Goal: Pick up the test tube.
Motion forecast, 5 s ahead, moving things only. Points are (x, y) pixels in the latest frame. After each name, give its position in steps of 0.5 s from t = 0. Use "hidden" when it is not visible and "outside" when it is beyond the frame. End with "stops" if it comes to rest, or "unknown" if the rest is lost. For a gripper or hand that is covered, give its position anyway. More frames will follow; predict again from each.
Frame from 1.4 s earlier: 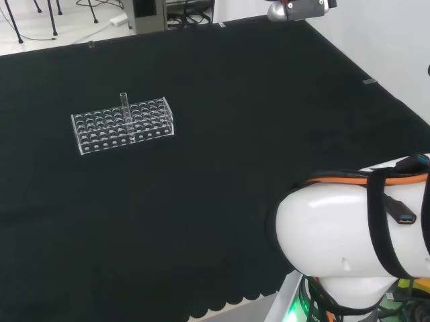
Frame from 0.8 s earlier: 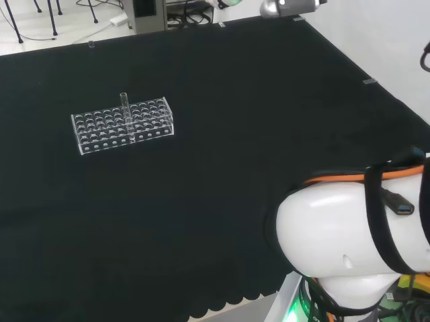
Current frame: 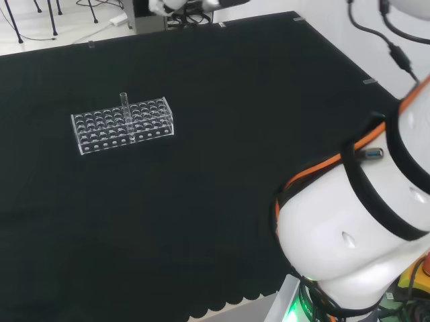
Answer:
robot's hand: outside (134, 23) (121, 58) (125, 87) (131, 96) (134, 101) (128, 99) (134, 100) (126, 98) (134, 93) (131, 89)

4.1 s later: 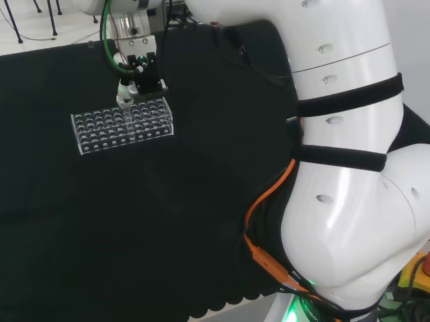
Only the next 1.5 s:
clear test tube: (128, 117) (127, 113) (126, 109) (124, 96)
robot's hand: (126, 97) (133, 92) (131, 88) (130, 74)

